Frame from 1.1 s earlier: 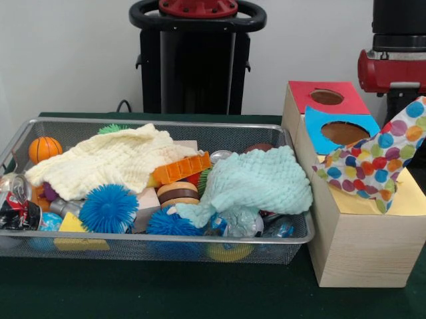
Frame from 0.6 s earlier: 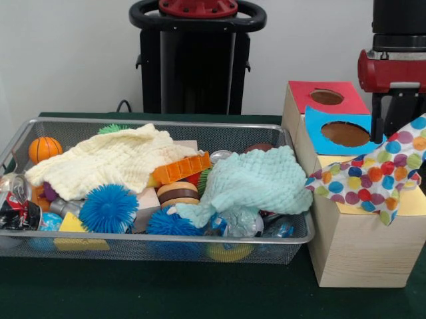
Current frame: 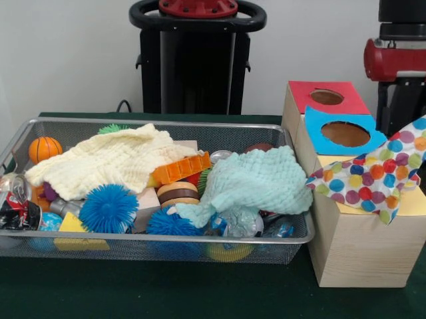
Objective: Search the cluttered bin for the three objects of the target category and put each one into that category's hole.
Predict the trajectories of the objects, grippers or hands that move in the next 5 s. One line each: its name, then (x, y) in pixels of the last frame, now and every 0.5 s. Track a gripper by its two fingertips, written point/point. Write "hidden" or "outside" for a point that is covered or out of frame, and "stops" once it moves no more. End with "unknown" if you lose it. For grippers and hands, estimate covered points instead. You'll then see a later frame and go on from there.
gripper: (414, 131)/(382, 131) (411, 99)/(379, 99) (395, 78)/(363, 78) (365, 75)/(365, 75) (356, 85)/(356, 85) (351, 100)/(351, 100) (342, 118)/(342, 118) (338, 124)/(338, 124) (348, 131)/(348, 131) (351, 138)/(351, 138) (345, 152)/(345, 152)

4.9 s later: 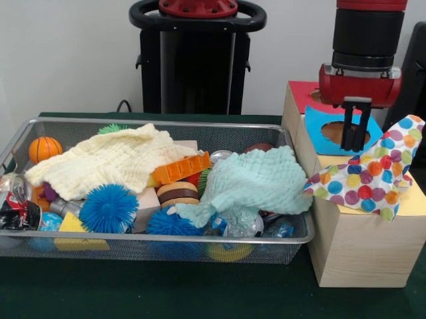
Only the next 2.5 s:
gripper: (349, 145)/(349, 145) (342, 159)/(342, 159) (346, 159)/(346, 159) (364, 153)/(364, 153) (377, 120)/(377, 120) (373, 94)/(373, 94)

